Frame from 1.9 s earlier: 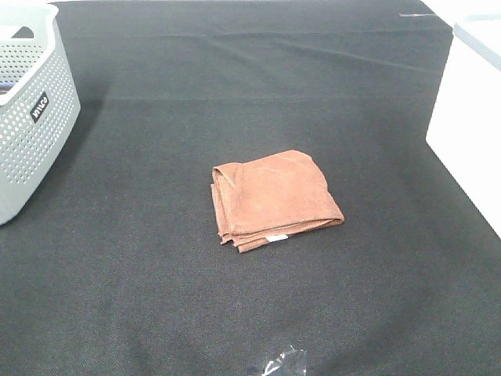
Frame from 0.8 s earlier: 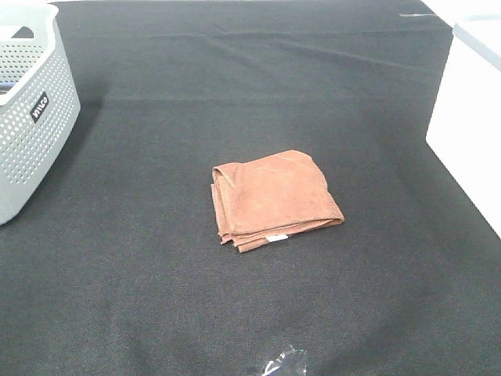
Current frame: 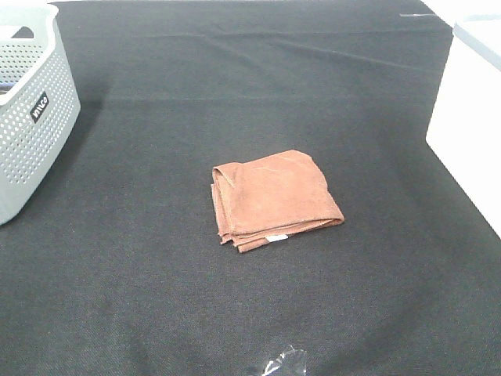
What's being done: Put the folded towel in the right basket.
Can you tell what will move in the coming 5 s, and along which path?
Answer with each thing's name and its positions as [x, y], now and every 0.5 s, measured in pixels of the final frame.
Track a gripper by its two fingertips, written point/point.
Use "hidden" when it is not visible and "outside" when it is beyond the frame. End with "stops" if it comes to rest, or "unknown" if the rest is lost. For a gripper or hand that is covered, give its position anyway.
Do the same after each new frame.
folded orange towel: [274, 199] [274, 199] [274, 199] [274, 199] [274, 199] [274, 199] [274, 199] [274, 199] [274, 199] [251, 208] [250, 141]
black robot gripper: outside outside outside outside outside outside [320, 129]/[370, 142] [301, 165]/[343, 175] [286, 169]/[330, 179] [241, 192]/[259, 196] [232, 119]/[242, 123]

